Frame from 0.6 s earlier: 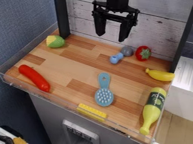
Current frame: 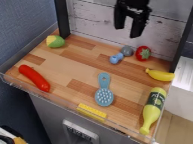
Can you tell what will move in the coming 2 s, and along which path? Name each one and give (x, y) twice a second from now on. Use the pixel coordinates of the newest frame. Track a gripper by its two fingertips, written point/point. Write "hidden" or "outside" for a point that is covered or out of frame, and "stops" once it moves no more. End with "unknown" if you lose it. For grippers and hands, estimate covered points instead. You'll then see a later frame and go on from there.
black robot gripper: (119, 29)/(134, 37) (132, 38)/(137, 48) (131, 56)/(136, 67) (129, 62)/(135, 70) (128, 64)/(131, 66)

